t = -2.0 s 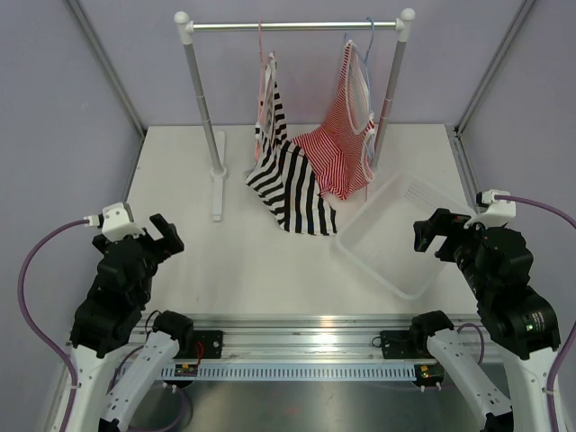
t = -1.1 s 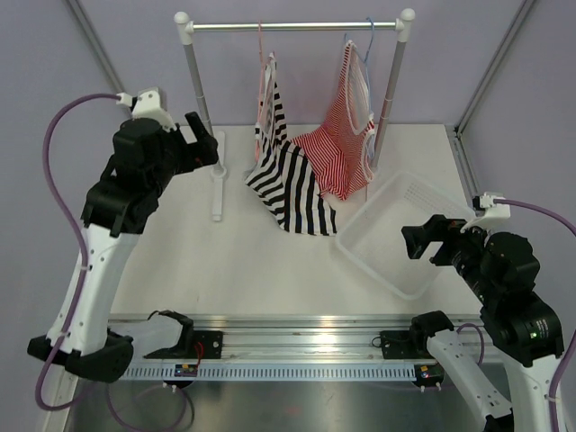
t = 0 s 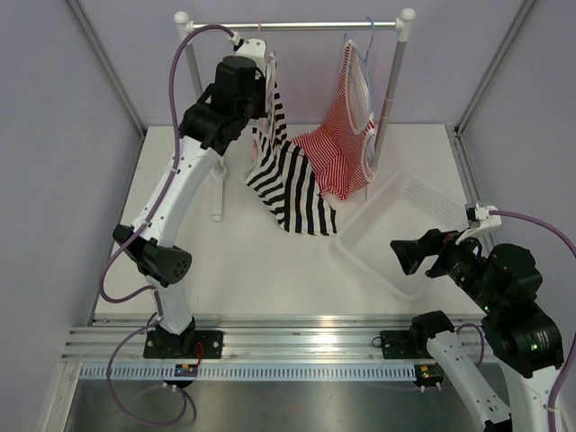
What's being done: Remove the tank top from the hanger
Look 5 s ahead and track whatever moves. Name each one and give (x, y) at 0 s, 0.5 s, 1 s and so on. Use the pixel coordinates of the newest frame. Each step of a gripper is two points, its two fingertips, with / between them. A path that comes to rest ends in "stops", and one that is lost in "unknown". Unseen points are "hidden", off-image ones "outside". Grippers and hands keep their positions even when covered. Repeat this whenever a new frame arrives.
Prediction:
black and white striped tank top: (286, 171) (285, 170) (282, 169) (276, 174) (258, 209) (226, 259) (233, 269) (237, 267) (241, 264) (246, 257) (253, 250)
pink wire hanger: (263, 94) (263, 92) (258, 89) (245, 99) (217, 156) (188, 207) (219, 213) (223, 209) (226, 209) (224, 211) (233, 194)
robot's left gripper: (254, 98)/(260, 99) (258, 100)/(259, 100) (255, 90)/(255, 90) (240, 100)/(241, 100) (215, 155)/(215, 155) (176, 215)/(176, 215) (209, 224)/(209, 224) (217, 216)/(217, 216) (222, 216)/(222, 216) (214, 221)/(215, 221) (210, 218)/(210, 218)
robot's right gripper: (393, 241)/(424, 236) (392, 241)/(423, 236) (392, 241)/(423, 236) (392, 241)/(422, 236) (373, 219)/(398, 214) (299, 193)/(313, 193) (271, 193)/(283, 183) (271, 187)/(284, 179) (278, 173)/(279, 173) (296, 155)/(296, 155) (302, 158)/(302, 158)

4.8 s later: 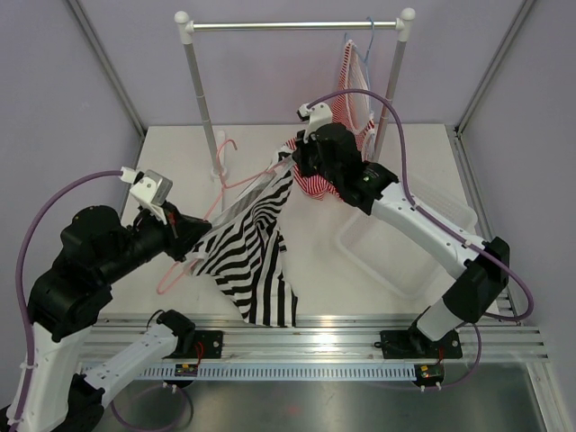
black and white striped tank top: (251, 250) (255, 250) (279, 259) (289, 264) (289, 266) (289, 266) (289, 266) (289, 266) (289, 266) (285, 267) (277, 268)
pink wire hanger: (222, 212) (246, 171) (242, 121) (221, 142) (230, 127) (238, 87) (240, 79) (248, 84) (249, 89) stops
robot's left gripper: (211, 223)/(211, 223) (228, 190)/(229, 190) (257, 131)/(257, 132) (203, 163)/(203, 163) (231, 133)/(231, 133) (242, 82)/(242, 82) (242, 85)/(243, 85) (241, 97)/(251, 96) (208, 120)/(244, 115) (139, 163)/(177, 150) (143, 216)/(181, 209)
robot's right gripper: (296, 154)/(296, 154) (315, 165)/(315, 165) (312, 174)/(312, 174) (292, 230)/(314, 222) (309, 217)/(334, 207) (315, 221)/(340, 211) (317, 222)/(343, 213) (308, 232)/(331, 224) (295, 260)/(320, 247) (288, 270)/(313, 254) (287, 263)/(288, 263)

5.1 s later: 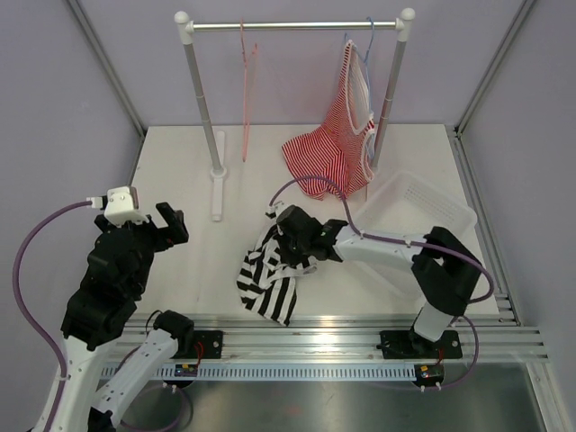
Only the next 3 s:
black and white striped tank top: (275, 267) (322, 192) (428, 205) (392, 246) stops
robot's left gripper: (142, 218)/(180, 211) (137, 219)/(176, 209) (136, 217)/(174, 207) (136, 217)/(174, 206) (131, 218)/(168, 205) (125, 229)/(162, 215) (128, 228)/(164, 215)
robot's right gripper: (285, 258)/(285, 258) (334, 192)/(334, 192) (413, 203)/(413, 203) (385, 215)/(422, 220) (416, 194)/(459, 199) (433, 210)/(477, 214) (429, 212)/(472, 216)

